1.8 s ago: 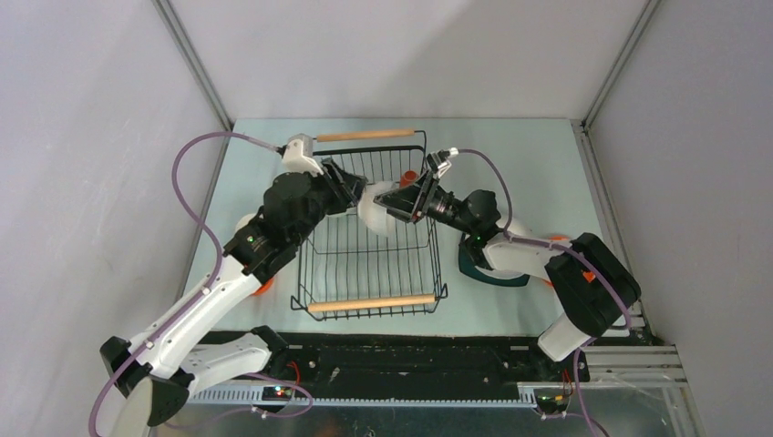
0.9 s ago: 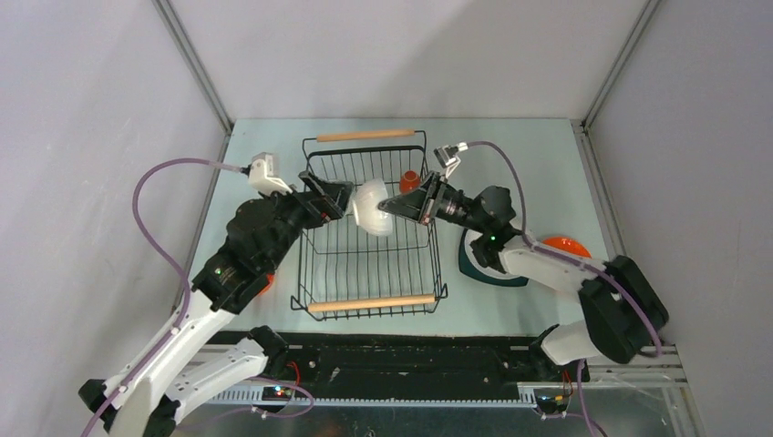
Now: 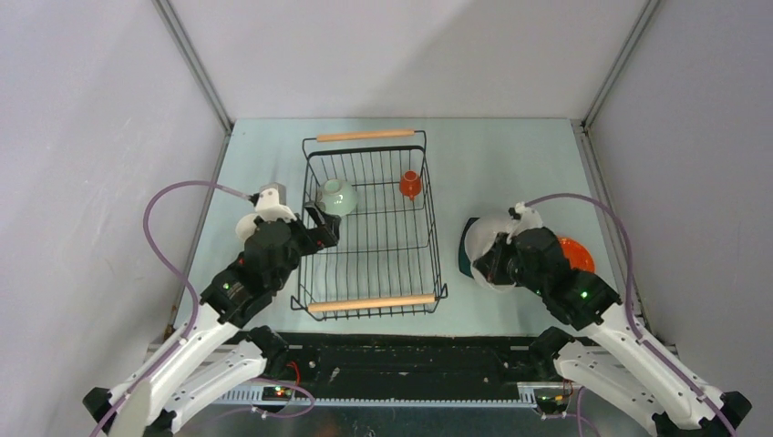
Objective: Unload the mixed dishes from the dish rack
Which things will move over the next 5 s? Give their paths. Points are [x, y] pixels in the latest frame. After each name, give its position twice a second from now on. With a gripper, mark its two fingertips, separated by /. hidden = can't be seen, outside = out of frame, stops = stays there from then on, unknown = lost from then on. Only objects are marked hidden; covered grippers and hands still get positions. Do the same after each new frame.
white bowl: [495, 261] [491, 302] stops
robot's left gripper: [305, 225]/[337, 217] [299, 228]/[331, 219] [290, 229]/[323, 219] [290, 229]/[323, 219] [290, 229]/[323, 219] [291, 230]/[324, 220] [311, 225]/[345, 219] [319, 194]/[352, 186] [323, 191]/[350, 185] [320, 192]/[345, 186] [324, 190]/[343, 186]
robot's right gripper: [476, 262]/[476, 262] [469, 302]/[469, 302] [470, 298]/[470, 298] [467, 294]/[471, 294] [457, 291]/[480, 293] [453, 285]/[488, 289] [474, 262]/[509, 268] [490, 259]/[525, 267] stops

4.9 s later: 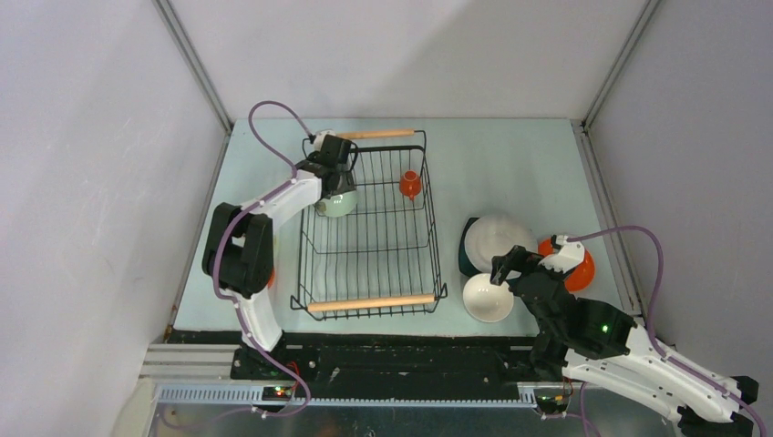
pale green bowl: [337, 198] [337, 197] [343, 200] [349, 204] [363, 209] [372, 213] [377, 223] [384, 236] [388, 240] [398, 238] [459, 229]
robot's left gripper: [324, 191]/[344, 186] [325, 189]/[342, 185] [325, 194]/[341, 190] [329, 194]/[346, 190] [348, 204]/[364, 201] [344, 205]/[357, 205] [351, 220]/[360, 225] [358, 226]/[365, 232] [362, 229]/[367, 235] [362, 228]/[366, 233] [347, 225]/[362, 234]
robot's right gripper: [496, 257]/[531, 266] [496, 258]/[531, 267] [497, 257]/[532, 267] [496, 257]/[531, 266] [484, 255]/[518, 259] [434, 248]/[461, 236] [396, 251]/[417, 234] [377, 254]/[392, 239] [375, 245]/[376, 243] [375, 246]/[376, 245] [405, 247]/[407, 246]

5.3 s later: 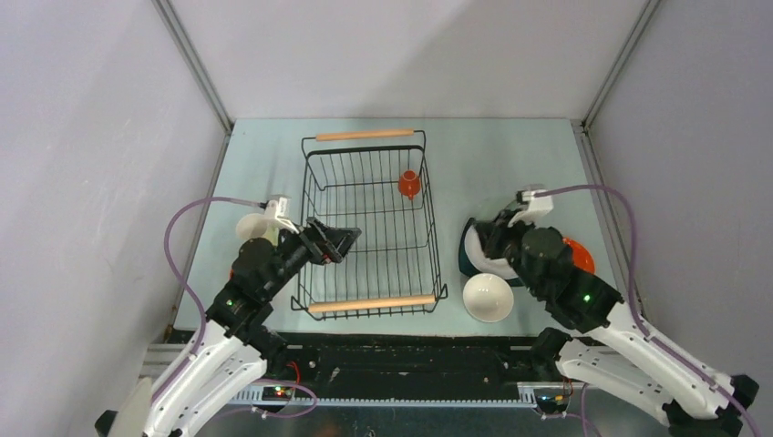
pale green bowl: [498, 223] [558, 205] [571, 203] [569, 206] [566, 207] [563, 209] [559, 207] stops
robot's left gripper: [336, 229]/[359, 229] [317, 237]/[345, 232] [306, 240]/[336, 233] [302, 239]/[333, 232] [291, 238]/[321, 228] [287, 239]/[318, 228] [287, 239]/[318, 228] [287, 240]/[318, 228] [298, 237]/[330, 229] [340, 202]/[372, 197] [378, 186]/[408, 184]
robot's right gripper: [478, 221]/[480, 221] [545, 193]/[547, 194] [556, 191]/[558, 191] [552, 201]/[554, 201] [552, 210]/[553, 210] [548, 211]/[550, 211] [540, 210]/[547, 210] [533, 209]/[548, 210] [532, 197]/[567, 213] [520, 225]/[553, 242] [512, 228]/[544, 242]

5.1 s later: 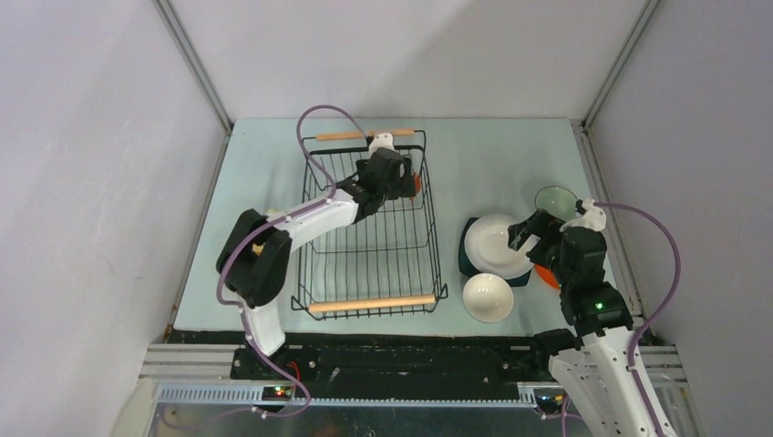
small orange mug: [409, 185] [409, 185] [409, 185] [409, 185] hidden [411, 183] [411, 183] [404, 186] [389, 178] [397, 200] [410, 213]
robot's left gripper: [381, 185]/[411, 183] [392, 179]/[418, 177] [395, 185]/[414, 184] [401, 188]/[419, 188] [399, 195]/[415, 196] [401, 194]/[409, 195] [406, 191]/[408, 191] [402, 194]/[403, 194] [385, 188]/[386, 188] [391, 214]/[393, 215] [404, 228]/[405, 229]
robot's right gripper: [512, 227]/[543, 241] [512, 227]/[543, 241] [512, 226]/[542, 241] [512, 226]/[542, 241] [512, 226]/[542, 241] [512, 226]/[543, 241] [513, 226]/[543, 241] [514, 226]/[544, 240] [496, 233]/[523, 239] [451, 259]/[463, 245] [429, 264]/[432, 240]

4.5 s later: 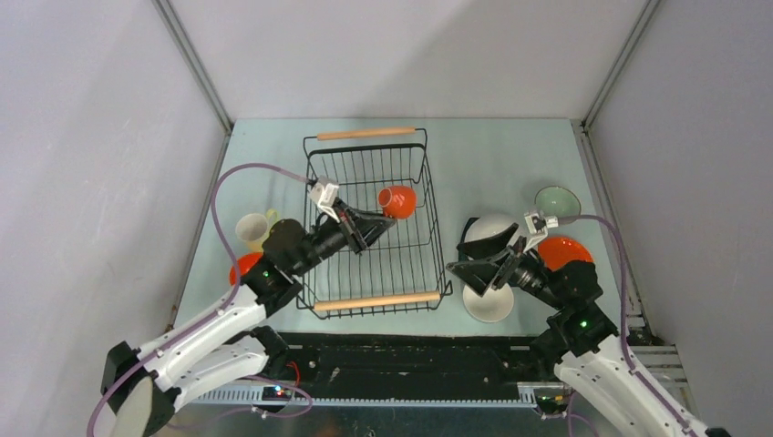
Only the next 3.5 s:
small orange mug: [397, 202] [411, 214] [424, 226] [472, 246] [522, 267] [545, 293] [540, 301] [535, 302]
robot's left gripper: [392, 218]/[393, 219] [406, 229]/[407, 230] [419, 243]/[419, 244] [416, 240]/[425, 255] [360, 228]/[387, 233] [338, 231]/[371, 231] [333, 231]/[366, 230] [328, 230]/[361, 228]
robot's right gripper: [447, 262]/[457, 245] [428, 261]/[431, 237] [427, 246]/[431, 228] [425, 240]/[425, 239] [503, 241]/[504, 241] [534, 287]/[534, 287] [528, 296]/[528, 296] [519, 293]/[531, 302]

